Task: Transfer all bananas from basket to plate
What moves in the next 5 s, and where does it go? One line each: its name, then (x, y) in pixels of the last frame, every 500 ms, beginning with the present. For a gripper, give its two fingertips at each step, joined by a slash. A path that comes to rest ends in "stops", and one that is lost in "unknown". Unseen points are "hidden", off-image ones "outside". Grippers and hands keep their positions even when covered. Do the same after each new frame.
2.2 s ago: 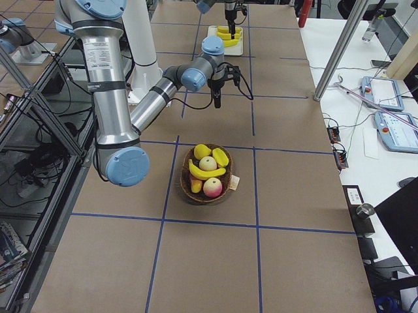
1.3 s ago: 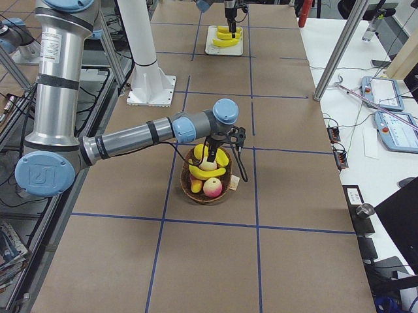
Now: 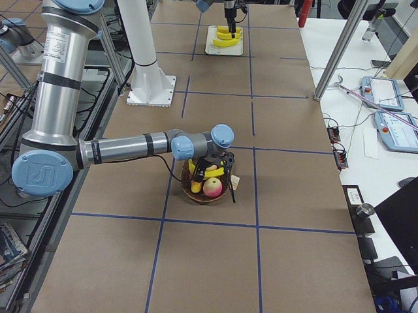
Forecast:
yellow banana: (206, 173) (206, 173) (206, 173) (210, 170) (219, 157) (231, 131) (242, 105) (237, 79) (232, 68) (227, 64) (226, 63)
robot's left gripper: (229, 34)/(232, 39) (229, 34)/(232, 39) (229, 34)/(232, 40) (229, 34)/(231, 40) (229, 35)/(231, 41) (230, 37)/(233, 42) (232, 42)/(237, 45) (231, 51)/(237, 51) (232, 57)/(240, 53) (232, 61)/(241, 56) (229, 65)/(239, 61)
robot's right gripper: (200, 161)/(196, 179) (198, 167)/(193, 184) (197, 169)/(193, 183) (199, 169)/(197, 176) (211, 160)/(209, 168) (229, 131)/(229, 139) (232, 99)/(232, 105) (226, 77)/(225, 82) (220, 70)/(219, 75) (216, 67)/(215, 72) (215, 65)/(213, 70)

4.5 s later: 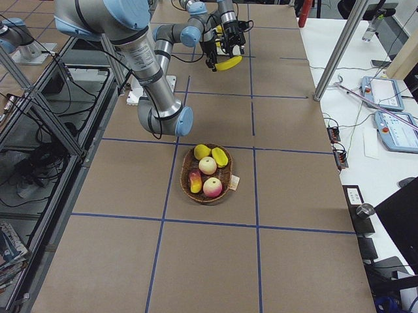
yellow banana: (227, 64) (226, 63) (225, 63) (225, 63) (225, 62) (227, 54) (230, 45) (229, 43) (228, 43) (227, 45) (227, 47)
robot's left gripper: (232, 60)/(241, 56) (229, 65)/(239, 61) (230, 66)/(236, 63) (231, 66)/(234, 65) (233, 65)/(236, 64) (238, 56)/(241, 56) (239, 46)/(240, 48) (235, 42)/(236, 44) (233, 44)/(234, 46) (230, 45)/(232, 48) (230, 40)/(234, 45)
robot's right gripper: (216, 67)/(215, 72) (215, 65)/(213, 70) (215, 65)/(213, 70) (215, 58)/(212, 69) (213, 53)/(211, 65) (219, 54)/(218, 67) (222, 62)/(222, 74) (223, 63)/(223, 76) (223, 65)/(223, 77) (223, 66)/(223, 79) (225, 68)/(225, 80)

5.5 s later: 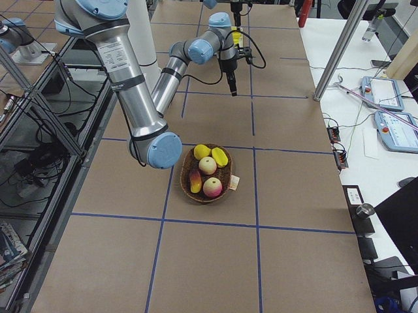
robot's left gripper: (235, 27)/(237, 33) (241, 4)/(239, 11) outside outside outside stops
robot's right gripper: (232, 85)/(235, 96) (250, 111)/(257, 126) (249, 145)/(258, 163) (240, 158)/(246, 179) (234, 174)/(237, 197) (231, 196)/(233, 220) (232, 205)/(233, 230) (232, 205)/(234, 230) (233, 204)/(235, 229) stops

